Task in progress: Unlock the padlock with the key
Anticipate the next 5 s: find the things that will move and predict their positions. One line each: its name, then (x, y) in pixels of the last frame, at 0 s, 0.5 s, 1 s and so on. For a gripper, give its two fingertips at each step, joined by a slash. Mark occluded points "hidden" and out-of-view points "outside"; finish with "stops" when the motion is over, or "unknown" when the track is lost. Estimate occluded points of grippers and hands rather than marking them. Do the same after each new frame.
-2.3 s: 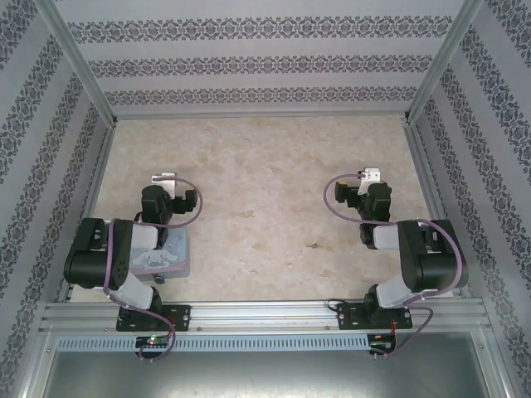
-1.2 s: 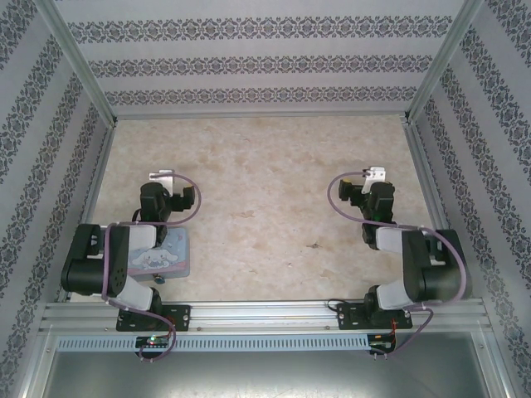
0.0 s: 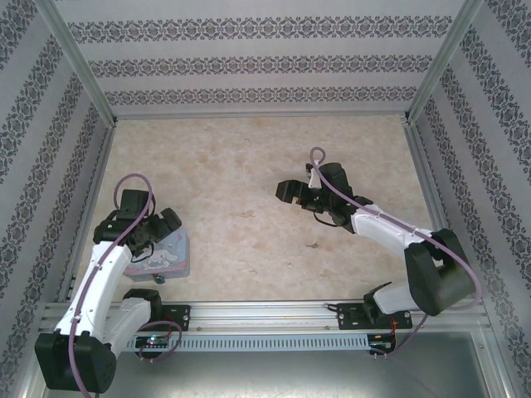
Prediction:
blue cartoon tin box: (156, 254) (172, 248) (237, 221) (253, 215) (258, 212) stops
small blue padlock: (158, 279) (173, 273) (234, 243) (249, 237) (255, 235) stops
robot's left gripper: (148, 241)/(174, 223) (170, 241)/(196, 225) (238, 211)/(265, 200) (231, 185)/(258, 174) (220, 204)/(246, 194) (230, 210)/(255, 202) (220, 208)/(245, 199) (209, 198)/(236, 190) (211, 195)/(238, 186) (216, 197)/(242, 189) (216, 197)/(243, 189)
robot's right gripper: (277, 190)/(295, 196) (279, 190)/(299, 198) (294, 191)/(312, 200) (300, 201)/(314, 209) (289, 202)/(298, 207) (282, 192)/(288, 196) (284, 186)/(295, 194) (307, 224)/(320, 232) (306, 234)/(319, 239) (303, 242)/(316, 245) (303, 250)/(318, 252)

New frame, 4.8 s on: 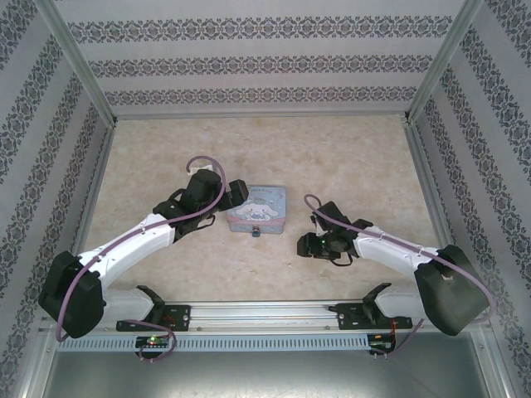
small keys on a ring: hidden (312, 250) hidden hidden hidden hidden hidden (278, 199) (272, 206) (277, 193) (273, 189)
robot's left gripper: (216, 197)/(243, 189) (217, 198)/(243, 190) (218, 200)/(244, 191) (219, 200)/(245, 192) (219, 200)/(245, 192) (231, 203)/(255, 193) (254, 200)/(270, 185) (257, 202)/(268, 187) (248, 185)/(261, 175) (252, 191)/(259, 181) (257, 187)/(260, 173)
robot's right gripper: (301, 251)/(314, 253) (305, 243)/(320, 243) (304, 251)/(317, 249) (308, 249)/(313, 248) (307, 244)/(307, 244) (297, 224)/(298, 224) (282, 208)/(283, 208) (278, 194)/(278, 194) (275, 203)/(275, 203) (277, 191)/(278, 192) (272, 181)/(273, 181)

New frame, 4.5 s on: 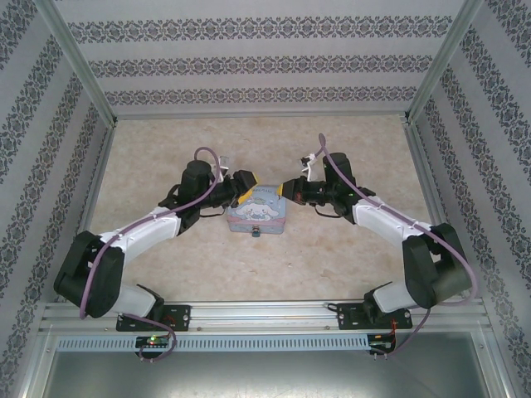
small keys on a ring: (277, 193) (273, 189) (269, 185) (265, 182) (265, 183) (265, 184) (266, 180) (268, 174) (270, 168) (274, 173) (277, 172)
robot's left gripper: (252, 190)/(259, 181) (257, 187)/(260, 173) (259, 186)/(262, 174) (262, 186)/(264, 178) (262, 184)/(263, 180) (263, 183)/(263, 181) (263, 182)/(263, 182) (263, 175)/(264, 175) (267, 165)/(267, 165) (270, 170)/(270, 170) (273, 169)/(273, 169)
robot's right gripper: (277, 192)/(278, 192) (272, 181)/(272, 181) (269, 176)/(270, 176) (267, 176)/(268, 176) (267, 178)/(267, 179) (267, 179)/(267, 180) (266, 178)/(268, 181) (304, 162)/(308, 174) (289, 158)/(293, 166) (277, 160)/(279, 165) (274, 163)/(275, 166)

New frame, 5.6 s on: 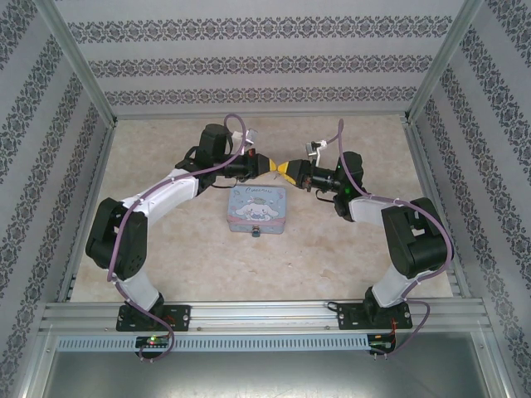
small keys on a ring: (278, 173) (279, 173) (280, 173) (284, 184) (274, 168) (271, 170) (271, 170) (274, 169) stops
robot's left gripper: (275, 168)/(275, 168) (276, 169)/(276, 169) (276, 167)/(277, 167) (263, 170)/(270, 161) (266, 164)/(271, 155) (269, 162)/(271, 155) (271, 162)/(272, 159) (273, 159)/(273, 159) (274, 155)/(274, 155) (278, 156)/(278, 155) (279, 157)/(279, 157)
robot's right gripper: (279, 168)/(280, 170) (280, 169)/(280, 169) (282, 170)/(282, 170) (287, 181)/(287, 181) (279, 166)/(279, 166) (276, 167)/(276, 167) (275, 168)/(275, 168) (274, 165)/(274, 171) (291, 157)/(292, 164) (282, 160)/(283, 165) (278, 163)/(278, 167)

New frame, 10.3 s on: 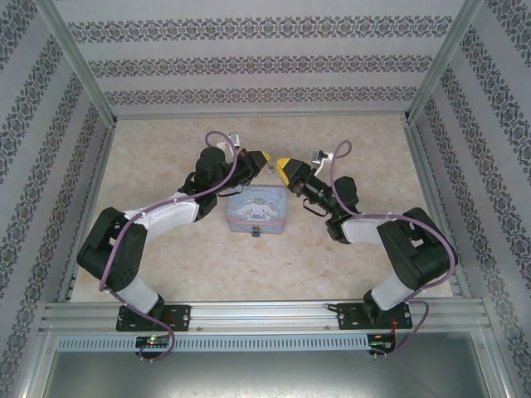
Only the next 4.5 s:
small keys on a ring: (270, 167) (270, 168) (270, 168) (270, 168) (270, 169) (270, 170) (273, 173) (275, 176) (278, 183) (279, 190)
robot's left gripper: (269, 157)/(269, 157) (268, 157)/(268, 157) (268, 156)/(269, 156) (268, 157)/(268, 157) (268, 157)/(269, 157) (268, 158)/(268, 158) (266, 160)/(266, 160) (259, 165)/(266, 155) (233, 199)/(251, 188) (233, 238)/(257, 237)
robot's right gripper: (279, 161)/(279, 165) (273, 162)/(273, 167) (277, 159)/(277, 164) (275, 162)/(275, 167) (271, 162)/(271, 166) (270, 164)/(270, 166) (270, 165)/(270, 166) (272, 166)/(272, 166) (279, 177)/(279, 177) (276, 191)/(276, 191)

